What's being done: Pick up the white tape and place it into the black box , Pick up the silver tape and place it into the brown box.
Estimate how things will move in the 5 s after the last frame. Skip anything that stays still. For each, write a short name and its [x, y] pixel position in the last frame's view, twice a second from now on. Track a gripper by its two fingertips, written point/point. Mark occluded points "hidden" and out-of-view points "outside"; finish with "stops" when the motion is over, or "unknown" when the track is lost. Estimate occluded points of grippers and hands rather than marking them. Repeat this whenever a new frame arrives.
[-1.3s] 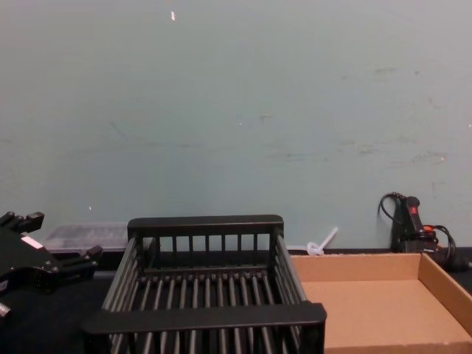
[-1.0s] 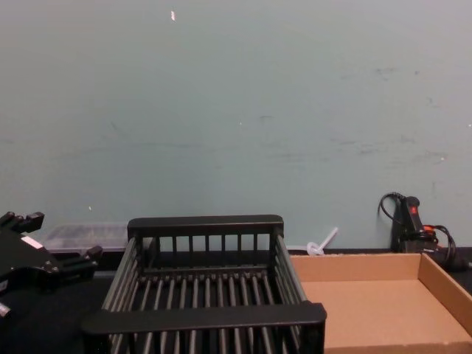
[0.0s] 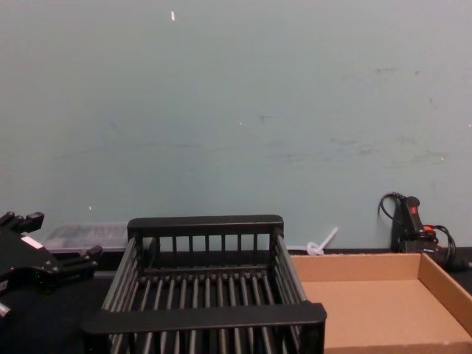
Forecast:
white tape roll: hidden hidden [436, 334] [394, 297] [340, 272] [286, 260] [259, 257] [255, 297] [249, 327] [247, 332] [247, 332]
right gripper: outside outside outside [408, 273]/[419, 265] [355, 249]/[365, 242] [302, 237]/[311, 230] [274, 234]/[284, 228] [268, 236]/[284, 225] [258, 241]/[292, 221] [255, 244]/[300, 218] [291, 259]/[337, 227]

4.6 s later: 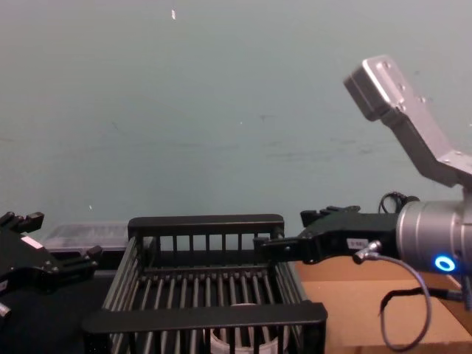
right gripper: [254, 245]/[302, 218] [300, 263]/[346, 229] [345, 285]/[390, 250] [390, 323]/[431, 307] [426, 353]/[465, 353] outside outside outside outside outside outside

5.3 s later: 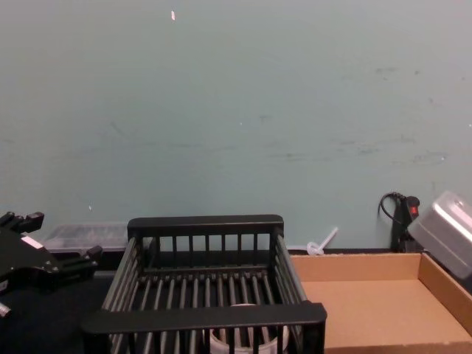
silver tape roll: hidden hidden hidden [399, 294] [404, 290] [408, 287] [409, 310] [410, 326] stops
right gripper: outside outside [439, 353]/[450, 349] [411, 297]/[422, 290] [406, 271]/[418, 263] [410, 268]/[422, 261] [403, 271]/[426, 258] [403, 264]/[440, 245] [411, 249]/[457, 227] [420, 254]/[464, 230] [429, 263]/[469, 239]

